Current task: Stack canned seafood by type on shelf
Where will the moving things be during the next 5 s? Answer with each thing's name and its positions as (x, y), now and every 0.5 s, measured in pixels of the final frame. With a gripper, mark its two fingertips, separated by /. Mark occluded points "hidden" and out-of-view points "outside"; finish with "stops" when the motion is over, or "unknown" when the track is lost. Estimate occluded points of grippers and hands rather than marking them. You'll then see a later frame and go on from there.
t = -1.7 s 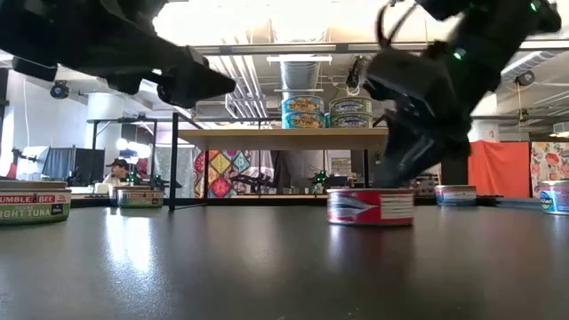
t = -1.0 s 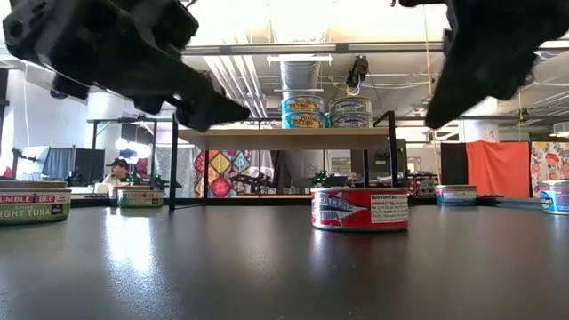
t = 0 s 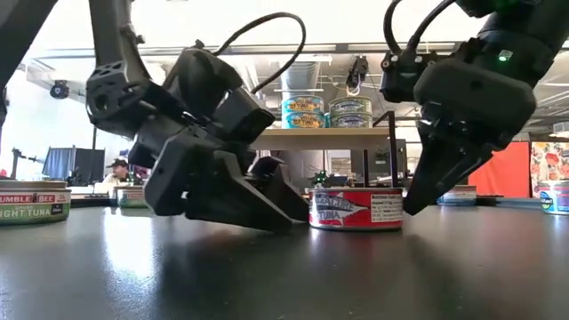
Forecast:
red albacore tuna can: (356, 209) (354, 207) (351, 205) (345, 202) (347, 200) (348, 205) (346, 205) (310, 196) (267, 178) (206, 129) (196, 98)
left gripper: (291, 228)/(313, 218) (292, 221)/(312, 209) (299, 218)/(315, 203) (317, 216)/(324, 201) (332, 213)/(333, 199) (332, 220)/(331, 204) (338, 220)/(334, 204) (303, 204)/(296, 201) (259, 178)/(253, 190) (191, 120)/(207, 151) (182, 89)/(201, 123)
right gripper: (405, 211)/(412, 213) (406, 216)/(412, 219) (400, 216)/(405, 219) (383, 211)/(388, 212) (381, 208)/(386, 209) (421, 209)/(427, 210) (381, 220)/(389, 222) (365, 169)/(372, 170) (337, 98)/(342, 99) (293, 9)/(298, 11) outside

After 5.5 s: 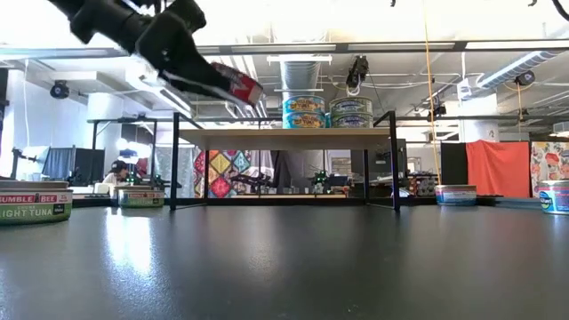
red albacore tuna can: (234, 85) (244, 105) (248, 118) (249, 122) (251, 122) (251, 122) (253, 122) (257, 124) (262, 126) (267, 128) (268, 129)
left gripper: (231, 85)/(231, 99) (247, 107)/(236, 112) (250, 119)/(238, 120) (248, 126)/(236, 124) (238, 111)/(234, 111) (236, 92)/(233, 92) (242, 113)/(239, 113) (251, 120)/(248, 120) (263, 119)/(260, 119) (275, 118)/(272, 118) (279, 115)/(276, 115)
right gripper: outside (266, 62)/(269, 64) (252, 97)/(255, 99) (246, 111)/(250, 112) (250, 111)/(254, 113) (249, 111)/(253, 113) (268, 59)/(272, 61) (285, 39)/(289, 42) (302, 41)/(305, 43) (318, 42)/(321, 45) (323, 44)/(327, 47)

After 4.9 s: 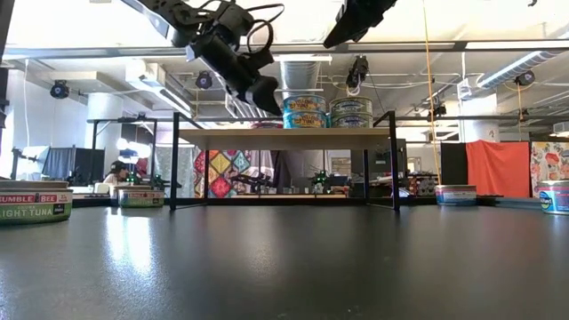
left gripper: (282, 114)/(278, 114) (272, 120)/(268, 120) (265, 124)/(261, 124) (262, 106)/(258, 106) (241, 64)/(236, 66) outside outside outside outside (76, 212)/(154, 221) (93, 230)/(166, 228)
right gripper: (324, 44)/(327, 47) (323, 44)/(326, 47) (322, 43)/(325, 46) (333, 30)/(336, 33) outside outside outside outside outside (318, 187)/(328, 188) (396, 154)/(406, 155)

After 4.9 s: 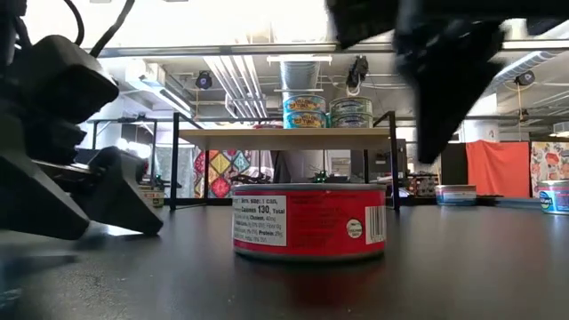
red albacore tuna can: (309, 222) (309, 222) (303, 222) (318, 218) (334, 213) (313, 213) (297, 214) stops
left gripper: (87, 229)/(161, 228) (133, 236)/(198, 228) (92, 224)/(168, 229) (163, 222)/(202, 231) (235, 220)/(235, 232) (255, 203)/(246, 210) (247, 195)/(241, 199) (245, 201)/(238, 205) (197, 217)/(218, 206) (196, 230)/(240, 218) (233, 231)/(268, 217)
right gripper: (420, 161)/(430, 162) (242, 108)/(250, 113) (251, 165)/(263, 172) (304, 181)/(315, 185) (357, 197)/(367, 199) (382, 186)/(392, 188) (379, 187)/(389, 189) (369, 206)/(379, 210) (360, 212)/(371, 215) (385, 217)/(397, 221) (372, 230)/(384, 235)

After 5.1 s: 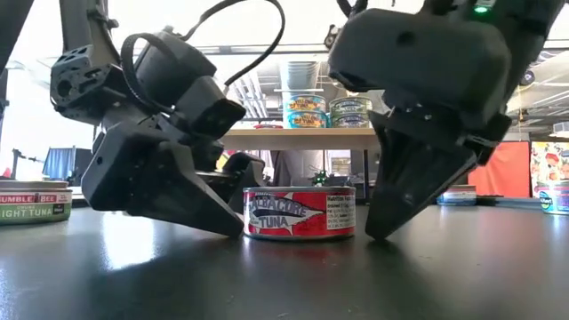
red albacore tuna can: (300, 213) (304, 210) (319, 197) (332, 193) (270, 56) (250, 57) (252, 80) (259, 104) (259, 108) (259, 110) (261, 112)
left gripper: (242, 230)/(274, 216) (260, 221)/(285, 208) (285, 201)/(297, 198) (306, 191)/(308, 214) (261, 46)/(265, 80) (253, 56)/(246, 68) (258, 77)/(245, 86) (265, 102)/(252, 110) (266, 107)/(252, 115) (267, 109)/(253, 118) (268, 111)/(253, 119)
right gripper: (367, 233)/(380, 238) (360, 237)/(373, 242) (364, 238)/(378, 245) (375, 238)/(389, 245) (315, 98)/(322, 101) (270, 71)/(275, 75) (259, 63)/(263, 66) (264, 80)/(267, 82) (261, 86)/(265, 88) (259, 90)/(263, 92) (257, 95)/(261, 96)

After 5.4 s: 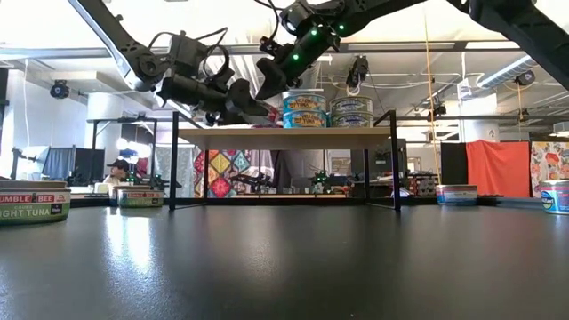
green Bumble Bee tuna can: (19, 206) (19, 206) (19, 206) (19, 206) (19, 206) (19, 206) (19, 206) (20, 206) (77, 208) (124, 209) (125, 209)
pink and blue seafood can: (28, 200) (28, 200) (28, 200) (28, 200) (28, 200) (28, 200) (28, 200) (29, 200) (93, 200) (149, 200) (154, 200)
left gripper: (269, 112)/(253, 120) (274, 116)/(253, 121) (277, 119)/(252, 123) (274, 117)/(250, 121) (258, 106)/(241, 111) (232, 100)/(221, 103) (161, 115)/(154, 113) (57, 160)/(50, 156) (105, 196)/(106, 192) (106, 186)/(120, 178) (64, 178)/(82, 169)
right gripper: (255, 98)/(260, 100) (259, 103)/(263, 104) (263, 107)/(267, 108) (266, 108)/(270, 109) (265, 108)/(270, 109) (259, 93)/(264, 94) (258, 74)/(261, 76) (279, 78)/(282, 80) (348, 103)/(354, 104) (338, 116)/(345, 117) (306, 125)/(312, 126)

